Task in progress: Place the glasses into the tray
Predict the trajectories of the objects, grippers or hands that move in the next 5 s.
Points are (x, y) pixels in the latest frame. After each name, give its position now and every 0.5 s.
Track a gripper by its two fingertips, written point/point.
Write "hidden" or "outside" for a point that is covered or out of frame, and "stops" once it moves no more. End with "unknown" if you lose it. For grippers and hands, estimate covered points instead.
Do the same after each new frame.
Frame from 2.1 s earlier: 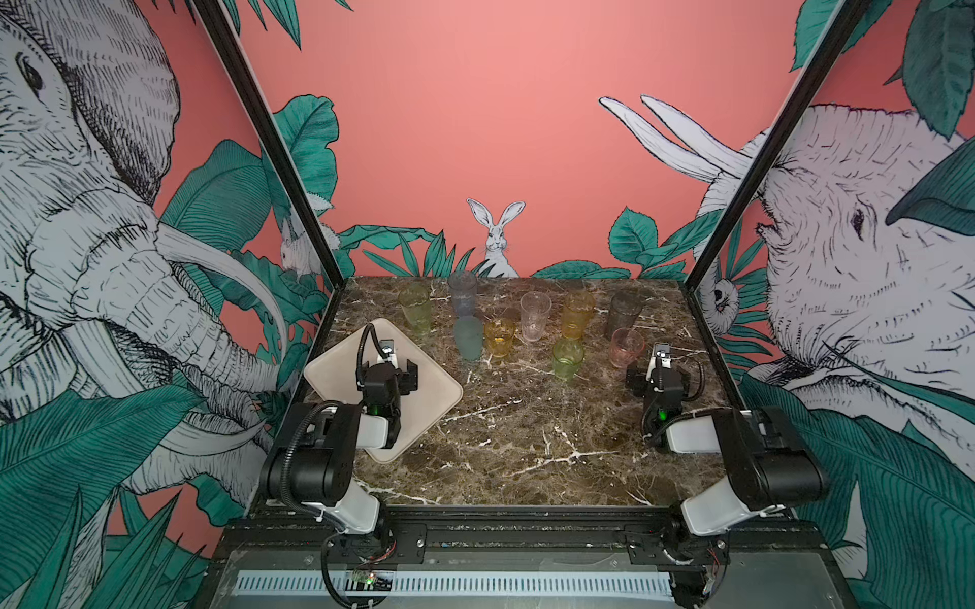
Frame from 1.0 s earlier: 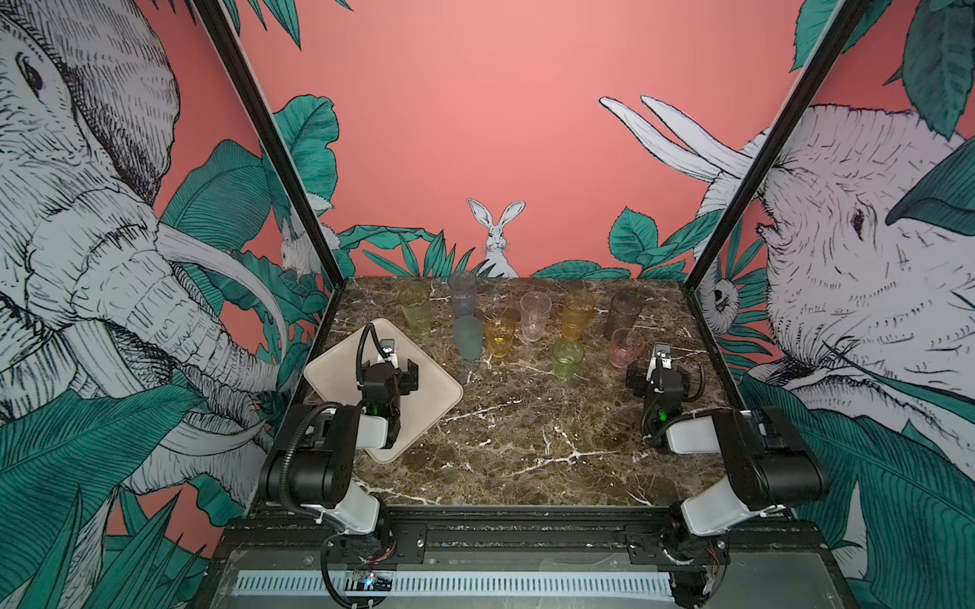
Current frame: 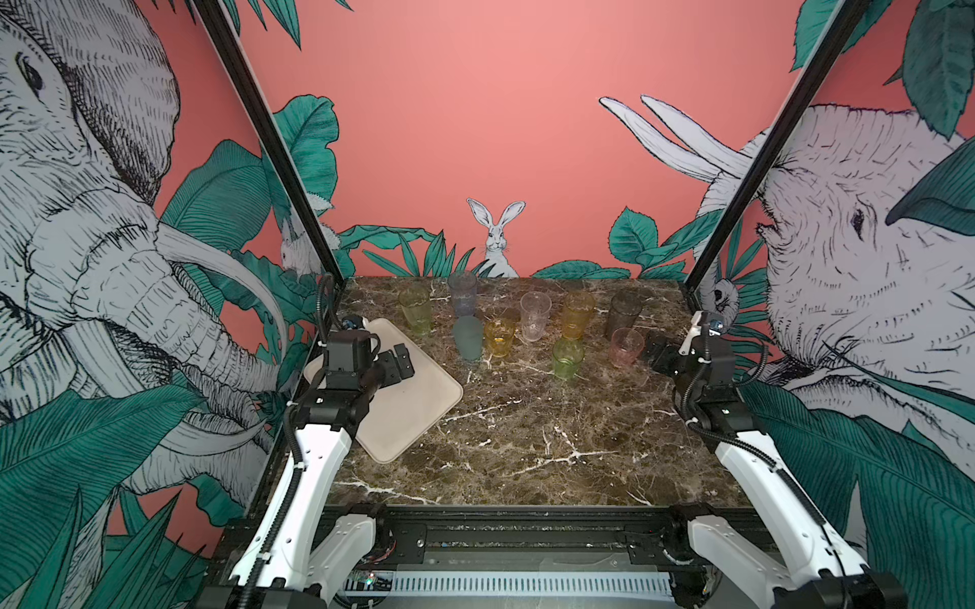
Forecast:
beige tray: (382, 388) (382, 388) (382, 388) (382, 388) (382, 388) (384, 391) (385, 405) (393, 431) (439, 422) (471, 420) (477, 420)
robot's left gripper: (369, 365)/(407, 351) (395, 406)/(434, 404) (418, 430)/(453, 435) (417, 436)/(446, 438) (418, 438)/(439, 438) (425, 438)/(437, 438) (446, 442)/(451, 442) (475, 439)/(476, 439) (513, 435)/(514, 436) (547, 433)/(548, 433) (575, 429)/(576, 429)
robot's right gripper: (648, 333)/(687, 348) (616, 345)/(645, 356) (604, 346)/(629, 358) (600, 344)/(624, 356) (597, 343)/(621, 355) (595, 343)/(619, 354) (595, 344)/(618, 355) (595, 345)/(618, 356) (602, 351)/(629, 363) (614, 347)/(643, 361) (621, 350)/(652, 364)

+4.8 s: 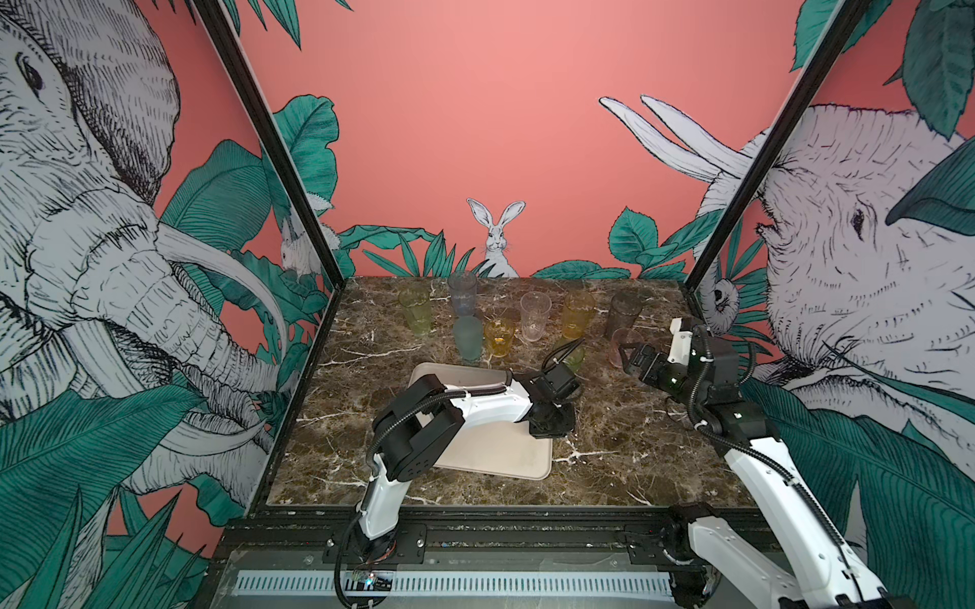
beige tray: (477, 420) (477, 420) (477, 420) (477, 420) (477, 420) (481, 420) (492, 420) (503, 422) stops
robot's left gripper: (566, 432)/(567, 432) (575, 422)/(583, 421) (480, 387)/(497, 386) (447, 377)/(468, 377) (444, 375)/(466, 374) (444, 377)/(465, 377) (443, 377)/(465, 377) (442, 378)/(466, 377) (421, 357)/(445, 354) (390, 322)/(413, 314) (385, 301)/(407, 293)
robot's right gripper: (621, 348)/(652, 362) (619, 351)/(650, 364) (578, 397)/(608, 402) (543, 430)/(564, 424) (546, 428)/(561, 424) (553, 426)/(563, 423) (567, 423)/(573, 421) (577, 419)/(584, 418) (574, 414)/(592, 411) (588, 402)/(610, 399) (598, 401)/(627, 398)

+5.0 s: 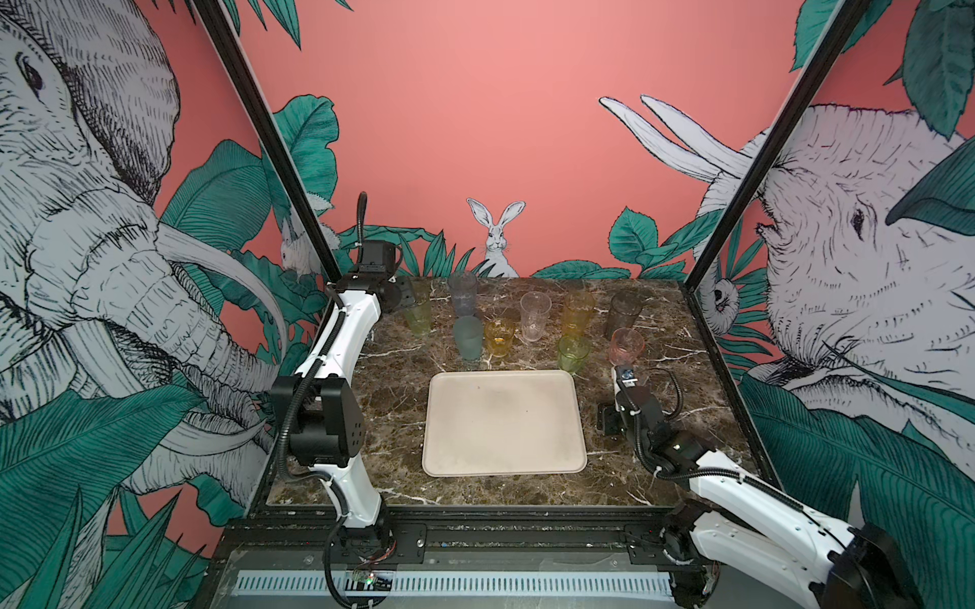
tall green glass: (416, 309) (416, 309) (416, 309) (416, 309) (418, 310) (418, 317) (415, 336) (425, 362) (434, 371) (443, 376) (445, 378)
robot's left gripper: (386, 301)/(407, 293) (386, 296)/(406, 288) (394, 299)/(406, 294) (398, 302)/(406, 299) (401, 301)/(403, 300) (400, 309)/(401, 308) (390, 324)/(392, 324) (404, 351)/(405, 351) (419, 367)/(420, 367) (425, 365)/(426, 365) (429, 366)/(429, 366)

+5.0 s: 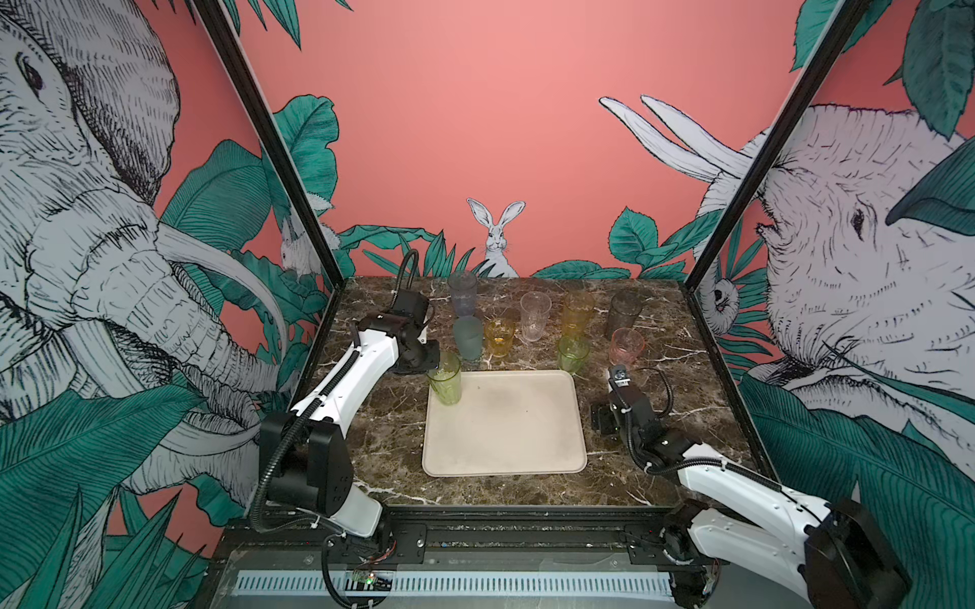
robot's left gripper: (429, 366)/(429, 366) (430, 363)/(431, 363) (425, 360)/(438, 358) (419, 323)/(436, 321) (424, 291)/(443, 288) (434, 277)/(453, 275) (438, 282)/(457, 279) (440, 277)/(456, 273) (441, 278)/(456, 274) (446, 280)/(452, 278) (447, 282)/(448, 282)

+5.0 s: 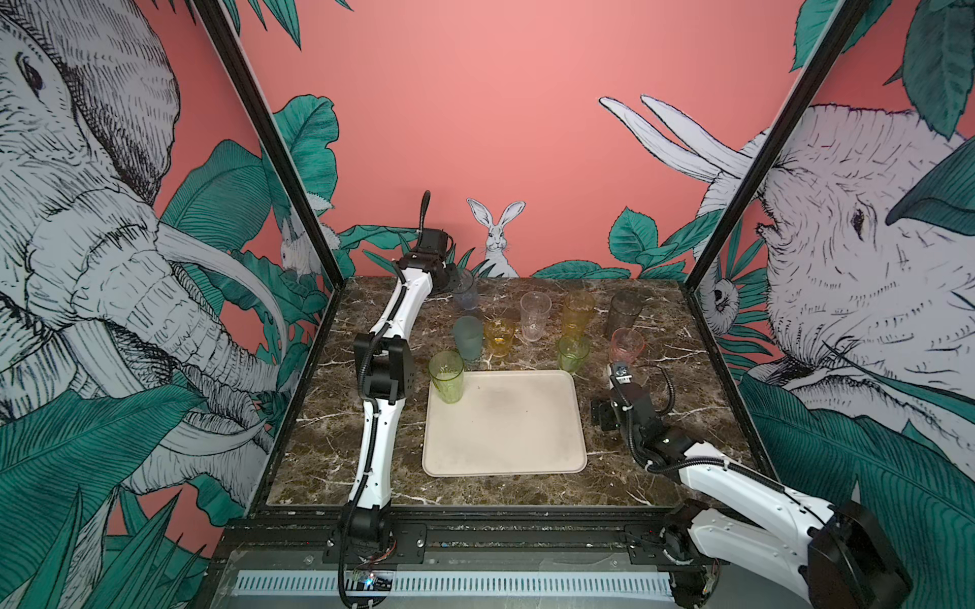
tall blue-grey glass: (465, 291) (462, 292) (444, 282) (426, 287) (407, 324) (402, 371) (411, 409) (419, 422) (433, 415) (442, 413) (444, 412)
robot's left gripper: (447, 282)/(448, 282) (445, 285)/(447, 284) (431, 268)/(432, 268) (407, 271)/(408, 271) (389, 315)/(390, 315) (381, 364)/(383, 364) (395, 402)/(396, 401) (403, 417)/(405, 417) (419, 409)/(420, 409) (426, 406)/(427, 406) (429, 404)/(431, 404)
robot's right gripper: (594, 397)/(628, 393) (593, 398)/(628, 394) (593, 399)/(627, 395) (593, 401)/(627, 396) (592, 401)/(627, 396) (592, 402)/(626, 397) (592, 396)/(626, 392) (584, 394)/(618, 389) (564, 377)/(595, 373) stops

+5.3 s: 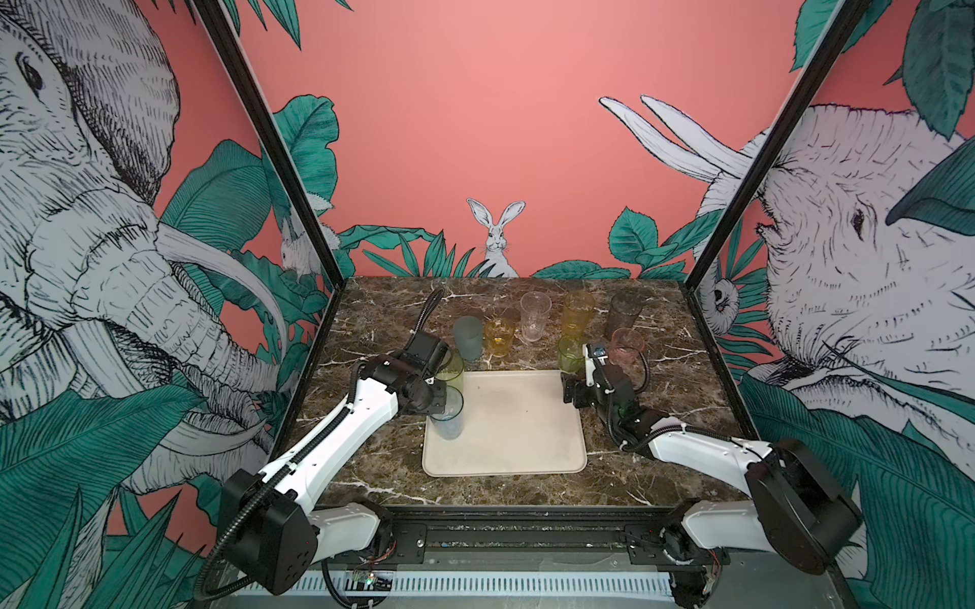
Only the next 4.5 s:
robot's left gripper: (429, 403)/(430, 403) (425, 402)/(431, 402) (420, 386)/(430, 386) (421, 347)/(433, 347) (451, 318)/(463, 317) (483, 300)/(495, 299) (503, 299)/(522, 298) (515, 298)/(531, 296) stops

